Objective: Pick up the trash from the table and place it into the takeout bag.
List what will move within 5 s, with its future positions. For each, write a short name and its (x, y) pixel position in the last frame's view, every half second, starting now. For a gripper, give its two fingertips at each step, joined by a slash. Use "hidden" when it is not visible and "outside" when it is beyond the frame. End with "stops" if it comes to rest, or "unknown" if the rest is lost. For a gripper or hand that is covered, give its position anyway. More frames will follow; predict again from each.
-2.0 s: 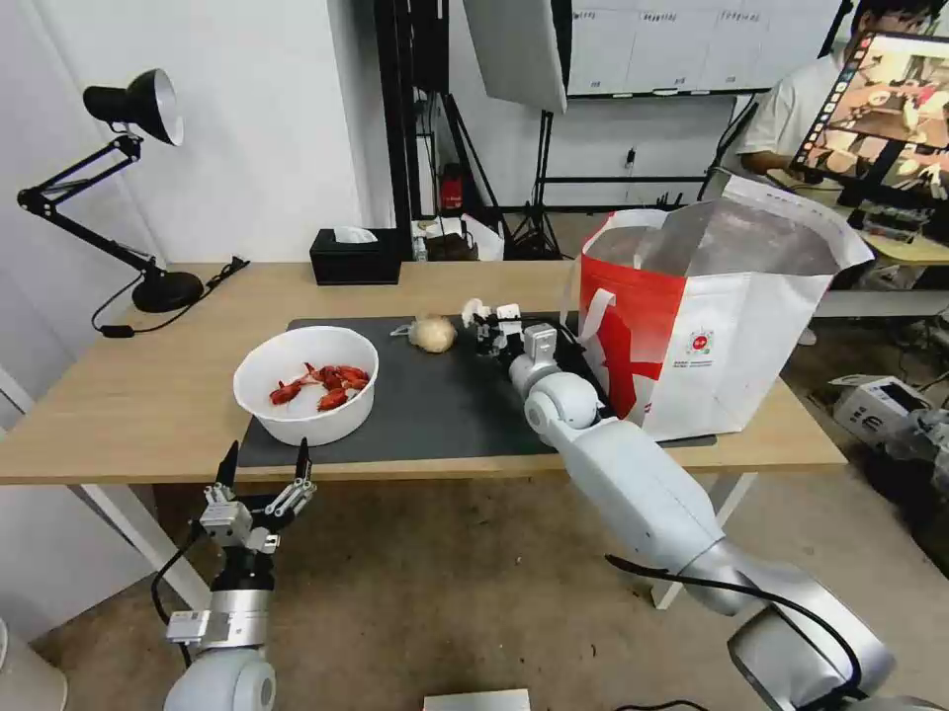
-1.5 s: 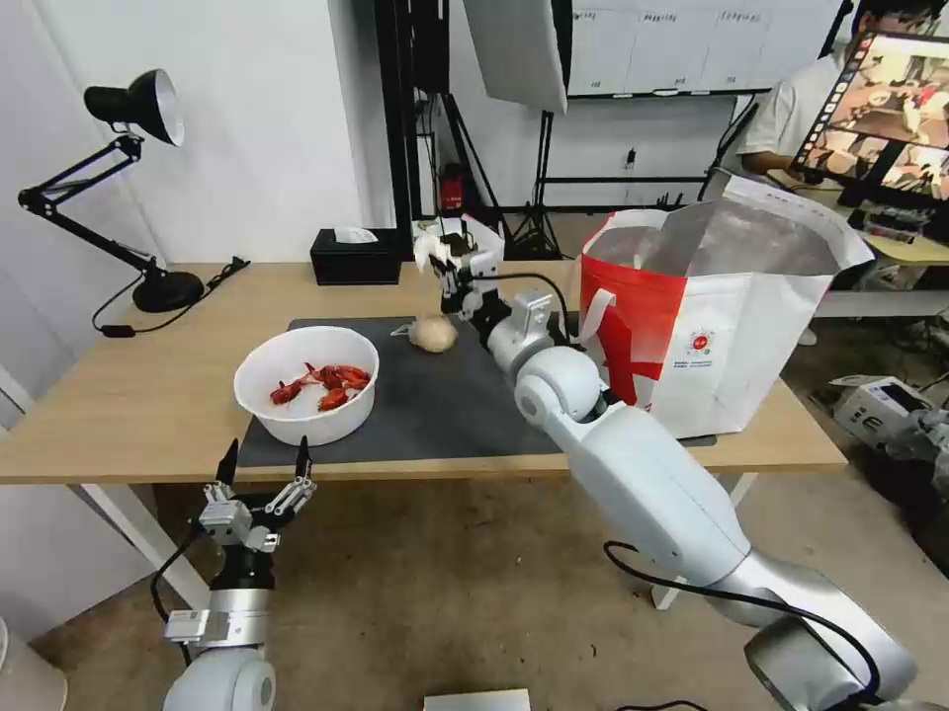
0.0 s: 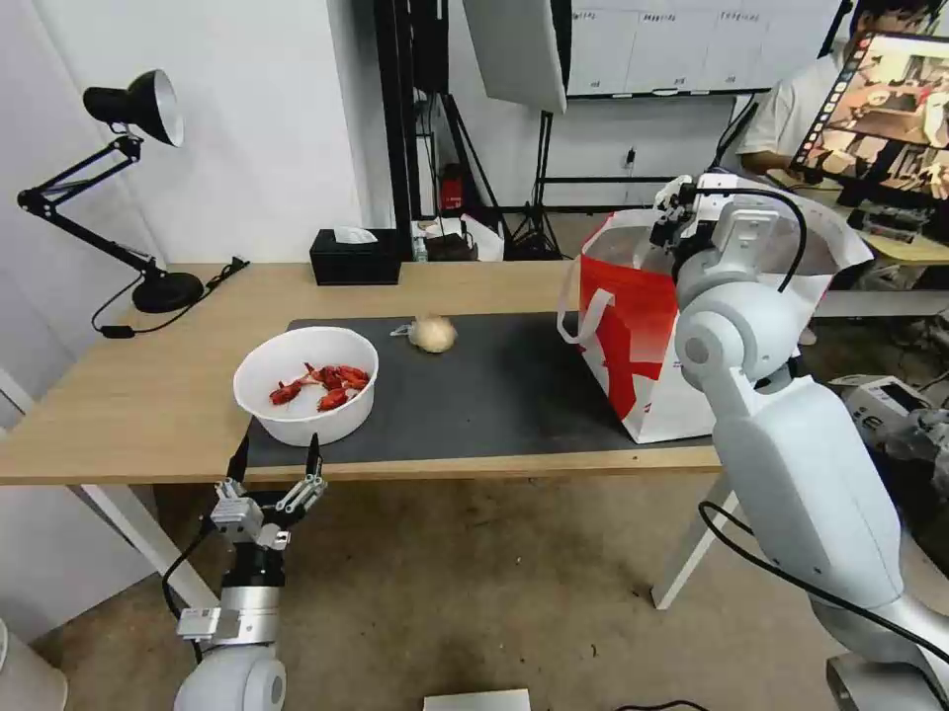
crumpled white tissue: (676, 194) (681, 215) hidden hidden hidden hidden hidden hidden hidden hidden hidden
robot's left gripper: (244, 441)/(316, 437) (244, 440)/(315, 436) (245, 440)/(316, 436) (247, 439)/(318, 435) (246, 440)/(316, 436) (247, 440)/(316, 435) (254, 435)/(325, 431) (261, 424)/(334, 418) (252, 425)/(326, 420) stops
robot's right gripper: (677, 196)/(677, 196) (688, 216)/(672, 214) (716, 230)/(661, 224) (709, 250)/(642, 227) (720, 236)/(653, 209) (719, 201)/(650, 172) (722, 181)/(642, 178) (723, 228)/(642, 238) (723, 340)/(642, 351) (703, 399)/(624, 406) (692, 409)/(615, 415)

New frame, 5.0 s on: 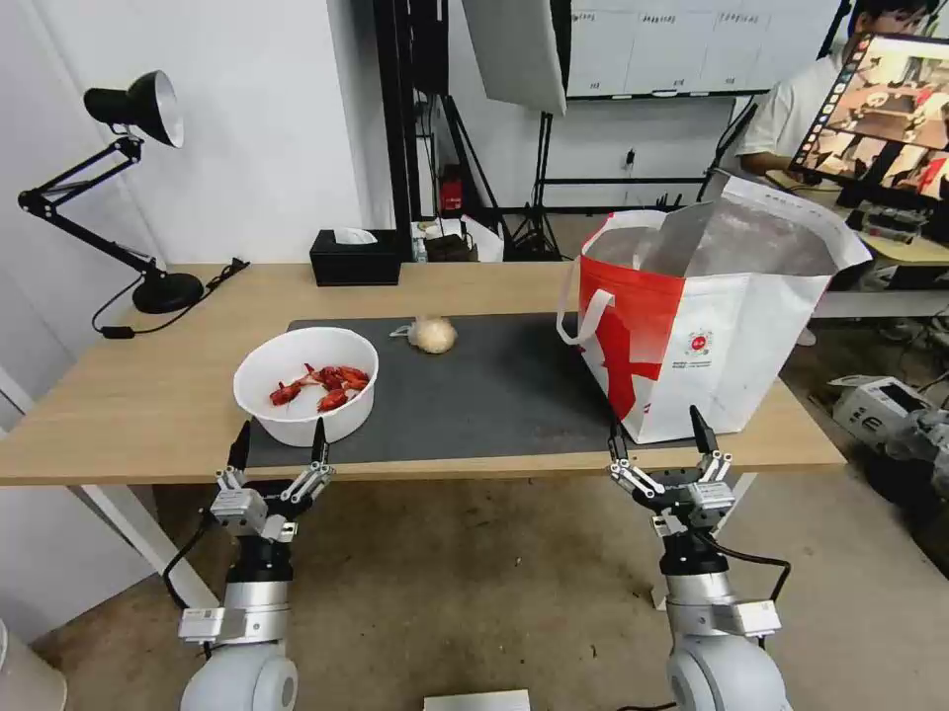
beige plastic-wrapped bundle: (430, 333) (430, 333) (430, 333) (430, 333) (430, 333) (430, 333) (430, 333) (430, 333) (426, 332) (422, 325) (417, 282)
robot's right gripper: (692, 409)/(615, 415) (632, 385)/(562, 398) (562, 334)/(503, 350) (519, 313)/(467, 327) (500, 309)/(450, 319) (482, 311)/(434, 320) (458, 314)/(411, 326) (459, 323)/(413, 335) (441, 329)/(417, 335) (432, 333)/(430, 333) (425, 302)/(424, 302)

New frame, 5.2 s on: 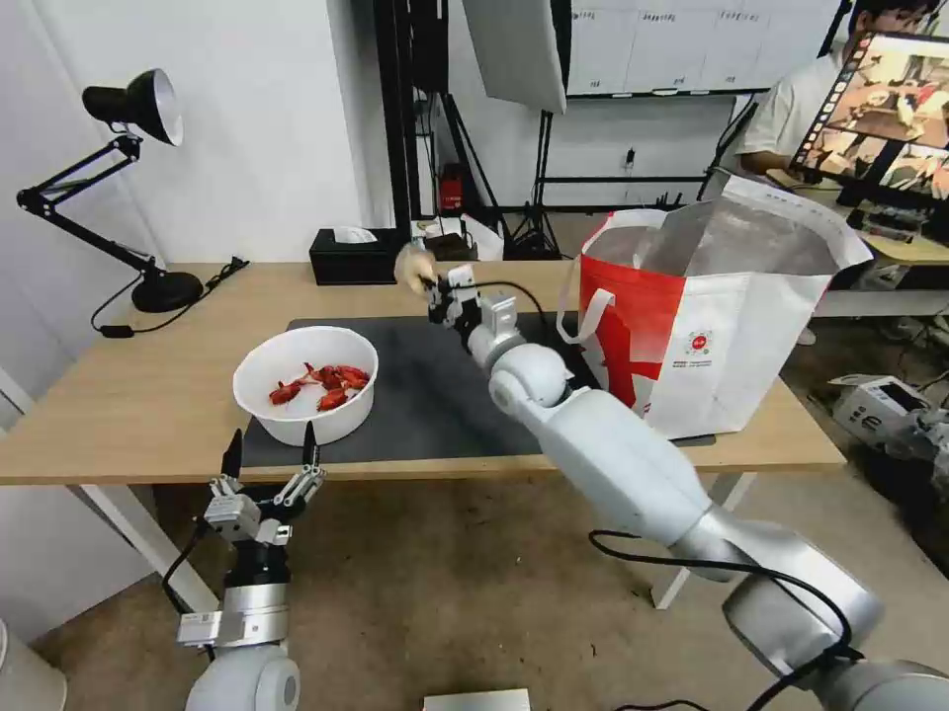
beige plastic-wrapped bundle: (415, 265) (442, 187) (560, 121) (673, 134) (703, 184) (714, 222) hidden hidden hidden hidden hidden
robot's left gripper: (237, 435)/(310, 425) (238, 433)/(311, 423) (240, 431)/(314, 422) (245, 426)/(320, 418) (250, 423)/(325, 416) (252, 422)/(327, 414) stops
robot's right gripper: (426, 279)/(423, 280) (451, 198)/(449, 199) (568, 131)/(565, 131) (690, 132)/(688, 132) (720, 193)/(718, 193) (718, 230)/(716, 229) (740, 247)/(704, 240) (756, 251)/(683, 238) (750, 183)/(669, 187) (720, 222)/(643, 230) (716, 337)/(641, 340)

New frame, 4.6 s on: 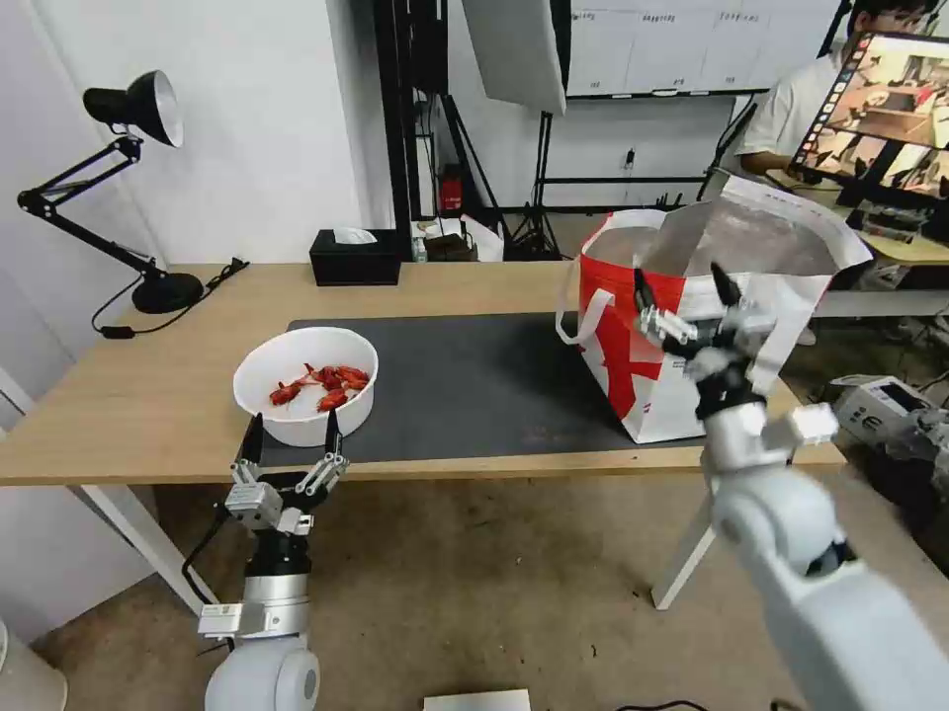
robot's left gripper: (258, 419)/(333, 411) (257, 419)/(332, 412) (258, 424)/(333, 417) (258, 423)/(333, 417) (251, 404)/(327, 399) (202, 330)/(279, 320) (214, 310)/(285, 303) (214, 323)/(279, 317) (212, 340)/(274, 334) (219, 359)/(280, 352) (221, 366)/(281, 359)
robot's right gripper: (717, 245)/(642, 251) (716, 348)/(641, 350) (683, 409)/(607, 410) (679, 418)/(603, 419) (679, 418)/(604, 420) (681, 418)/(605, 420) (682, 418)/(606, 420) (678, 420)/(601, 422) stops

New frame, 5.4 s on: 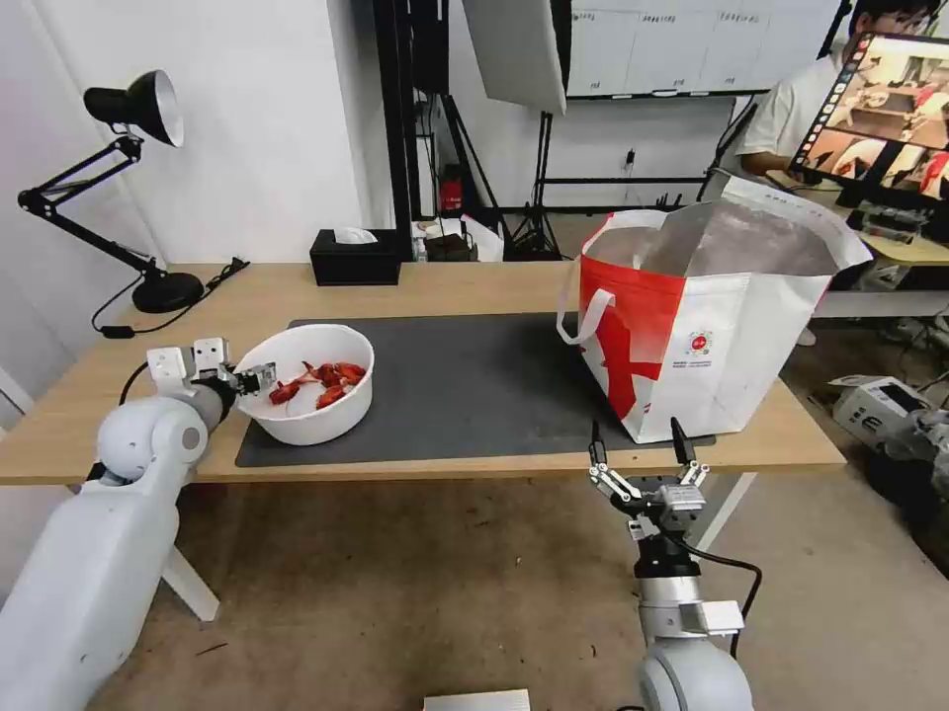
white bowl with crayfish shells: (304, 384) (307, 379) (307, 378) (321, 349) (347, 293) (397, 224) (460, 174) (541, 158) (597, 168) (657, 167) (672, 182)
robot's left gripper: (233, 368)/(273, 363) (250, 365)/(256, 364) (255, 361)/(255, 361) (259, 327)/(259, 327) (280, 261)/(280, 261) (313, 197)/(313, 197) (392, 135)/(392, 135) (474, 112)/(474, 112) (532, 119)/(533, 119) (590, 119)/(590, 119) (610, 131)/(610, 131)
robot's right gripper: (673, 421)/(598, 422) (678, 418)/(602, 418) (680, 418)/(604, 418) (685, 417)/(608, 417) (699, 419)/(619, 419) (709, 418)/(628, 418) (722, 417)/(639, 416) stops

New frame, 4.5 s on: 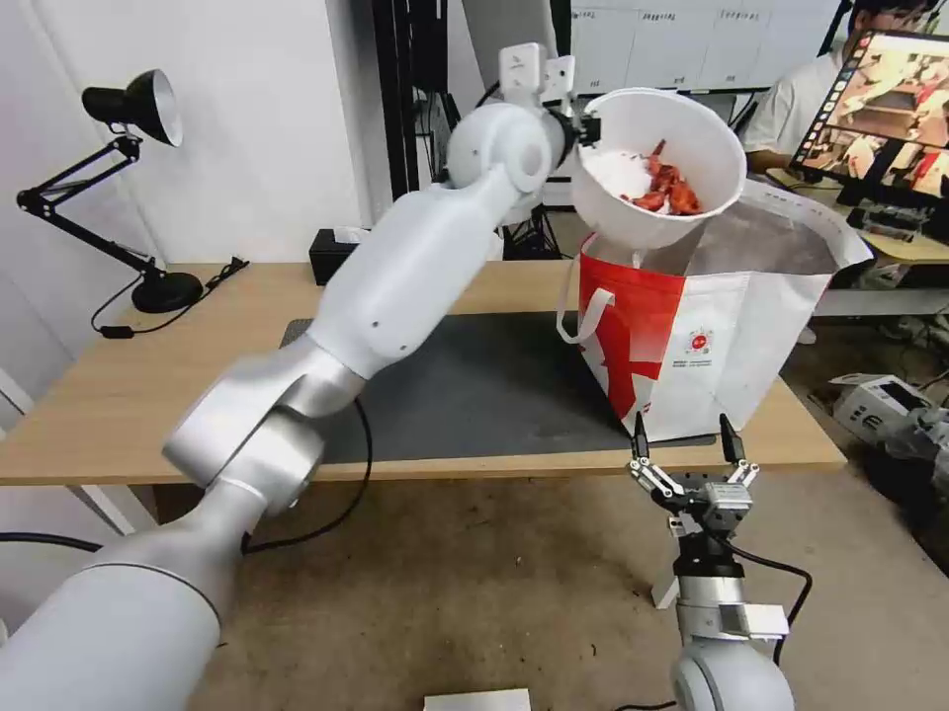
white bowl with crayfish shells: (657, 167) (672, 182) (677, 211) (675, 231) (644, 255) hidden hidden hidden hidden hidden hidden
red and white takeout bag: (706, 307) (706, 307) (706, 307) (706, 307) (678, 301) stops
robot's left gripper: (590, 119)/(590, 119) (610, 131)/(610, 131) (616, 164)/(616, 164) (610, 184)/(611, 184) (595, 191)/(625, 190) (591, 213)/(656, 214) (505, 158)/(570, 160) (309, 176)/(378, 189) (222, 302)/(296, 305) (205, 401)/(280, 397) (193, 420)/(271, 415)
robot's right gripper: (722, 418)/(641, 416) (725, 416)/(644, 413) (727, 417)/(646, 413) (724, 418)/(644, 414) (722, 417)/(643, 413) (724, 418)/(645, 413) (731, 413)/(651, 410) (737, 406)/(656, 407) (742, 415)/(662, 417) (743, 426)/(662, 429) (742, 427)/(659, 433)

